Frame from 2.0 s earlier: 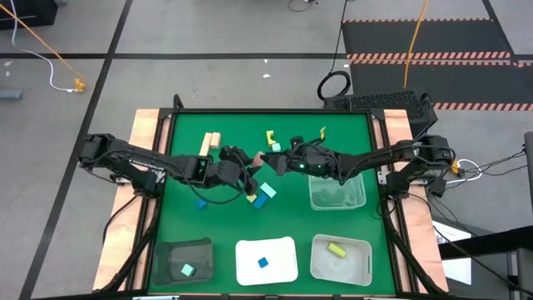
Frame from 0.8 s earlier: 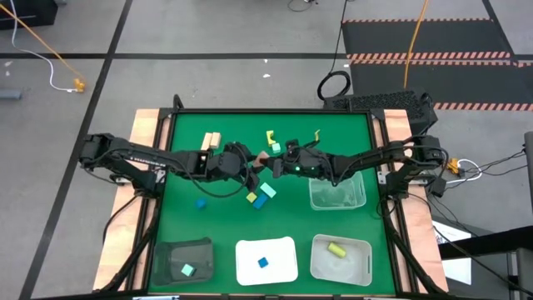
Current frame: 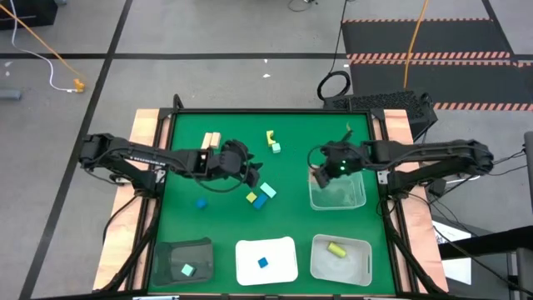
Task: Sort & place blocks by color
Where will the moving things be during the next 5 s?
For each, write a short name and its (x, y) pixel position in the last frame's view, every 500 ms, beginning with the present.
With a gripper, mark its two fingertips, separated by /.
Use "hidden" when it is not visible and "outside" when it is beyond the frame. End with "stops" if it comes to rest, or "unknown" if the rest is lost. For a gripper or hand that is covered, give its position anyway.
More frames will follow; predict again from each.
short pink block: (315, 178) (330, 191) (327, 194) stops
long pink block: (206, 145) (206, 145) (206, 145) (206, 145) (205, 146) (205, 147) (205, 149) (235, 146) (256, 156) (270, 168) (273, 171)
robot's left gripper: (254, 156)/(262, 163) (233, 148)/(243, 152) (203, 150)/(213, 152) (199, 154)/(209, 154) (199, 151)/(209, 151) (199, 154)/(209, 154) (200, 156)/(207, 156) (229, 157)/(234, 158) (253, 167)/(258, 170) (266, 172)/(271, 176) (271, 170)/(276, 174)
robot's right gripper: (313, 173)/(314, 172) (330, 185)/(335, 181) (327, 185)/(336, 175) (327, 179)/(336, 168) (327, 173)/(336, 164) (322, 171)/(331, 162) (322, 171)/(332, 162) (301, 155)/(310, 150) (268, 157)/(274, 157) (266, 158)/(273, 158) (271, 161)/(272, 161)

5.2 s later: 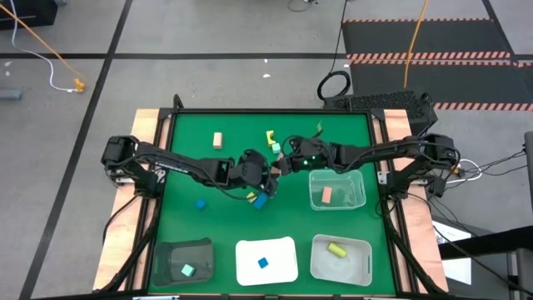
long pink block: (274, 171) (300, 181) (325, 190) (346, 199) stops
blue cube: (201, 203) (201, 203) (201, 203) (201, 203) hidden hidden hidden hidden hidden (257, 176) (257, 175)
robot's left gripper: (271, 168)/(279, 175) (260, 165)/(275, 171) (246, 168)/(258, 173) (209, 193)/(218, 204) (197, 199)/(205, 212) (192, 198)/(201, 209) (194, 199)/(201, 210) (199, 201)/(202, 207) (240, 187)/(243, 192) (257, 176)/(260, 182) (258, 170)/(261, 176)
robot's right gripper: (271, 163)/(272, 163) (288, 157)/(289, 156) (322, 178)/(323, 178) (333, 190)/(335, 188) (336, 195)/(341, 188) (329, 196)/(336, 187) (318, 195)/(324, 187) (307, 193)/(310, 185) (293, 171)/(296, 170) (273, 170)/(276, 172) (258, 170)/(261, 172)

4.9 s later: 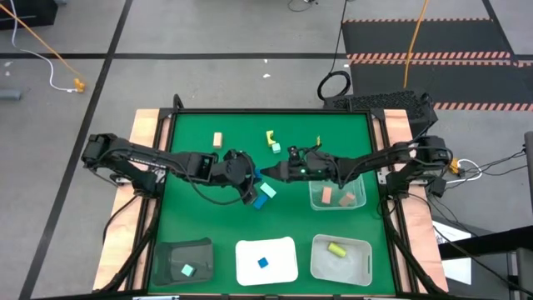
blue cube: (257, 175) (257, 173) (257, 172) (258, 170) (269, 197) (278, 232) (282, 251) (283, 258) (283, 263) (282, 269) (282, 271)
robot's left gripper: (258, 172)/(261, 178) (258, 167)/(261, 174) (257, 163)/(260, 172) (257, 165)/(262, 174) (234, 172)/(240, 181) (230, 171)/(237, 180) (241, 172)/(249, 178) (243, 182)/(251, 188) (242, 186)/(250, 192) (250, 191)/(255, 201) (248, 190)/(254, 199)
robot's right gripper: (260, 171)/(263, 173) (253, 169)/(257, 171) (255, 168)/(256, 169) (257, 167)/(258, 168) (265, 196)/(266, 195) (277, 234)/(275, 232) (281, 254)/(279, 250) (286, 263)/(282, 253) (277, 234)/(276, 225) (278, 203)/(279, 194) (278, 188)/(280, 180)

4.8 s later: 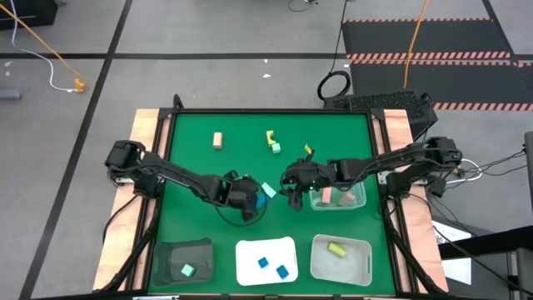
yellow cube: hidden hidden hidden hidden (271, 185) hidden hidden hidden hidden hidden (333, 261)
robot's left gripper: (249, 189)/(254, 199) (248, 194)/(253, 203) (250, 196)/(253, 201) (256, 187)/(259, 193) (269, 183)/(272, 189) (276, 172)/(279, 179) (277, 170)/(281, 180) (267, 174)/(276, 185) (261, 178)/(269, 187) (261, 189)/(269, 196) (263, 205)/(272, 210)
robot's right gripper: (277, 191)/(279, 183) (279, 188)/(281, 181) (278, 189)/(281, 181) (277, 189)/(281, 184) (271, 178)/(276, 177) (268, 176)/(272, 175) (270, 175)/(271, 175) (290, 176)/(290, 175) (330, 230)/(329, 228) (343, 262)/(342, 259) (337, 261)/(334, 253)

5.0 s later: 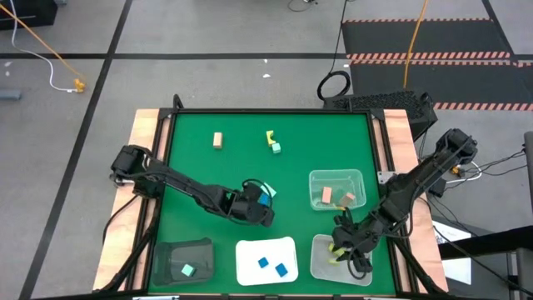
blue rectangular block: (262, 201) (262, 201) (263, 201) (263, 202) (262, 204) (264, 220) (265, 256) (266, 270) (266, 274) stops
robot's left gripper: (263, 205)/(272, 210) (262, 197)/(272, 203) (262, 198)/(271, 204) (258, 200)/(267, 207) (256, 204)/(260, 208) (264, 215)/(267, 221) (265, 262)/(268, 269) (263, 264)/(268, 272) (274, 253)/(282, 263) (283, 211)/(287, 222) (269, 178)/(268, 188)
robot's right gripper: (337, 261)/(334, 253) (336, 265)/(329, 252) (337, 265)/(329, 252) (338, 264)/(330, 251) (338, 264)/(330, 251) (342, 249)/(339, 237) (337, 237)/(336, 224) (320, 234)/(319, 221) (310, 229)/(309, 217) (299, 197)/(302, 187) (297, 175)/(301, 167)

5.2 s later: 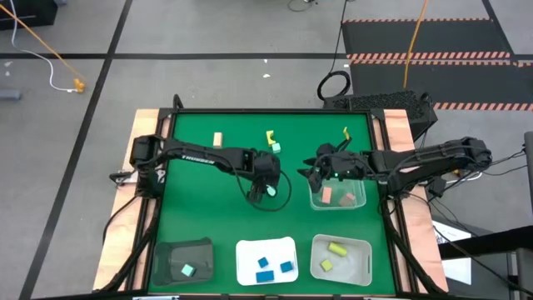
mint rectangular block: (268, 190) (268, 190) (268, 190) (266, 185) (247, 178) (213, 226) (192, 255) hidden (192, 258) stops
robot's left gripper: (270, 176)/(267, 187) (272, 185)/(269, 197) (270, 188)/(267, 197) (264, 184)/(264, 191) (249, 176)/(249, 184) (211, 231)/(210, 239) (186, 258)/(187, 266) (184, 250)/(188, 262) (185, 247)/(190, 265) (199, 213)/(203, 232) (208, 191)/(217, 207)
robot's right gripper: (298, 170)/(303, 162) (300, 164)/(306, 156) (300, 165)/(306, 158) (300, 165)/(306, 158) (300, 165)/(307, 158) (300, 163)/(307, 156) (298, 148)/(304, 142) (295, 148)/(303, 143) (278, 147)/(285, 142) (272, 155)/(280, 147) (269, 147)/(281, 142)

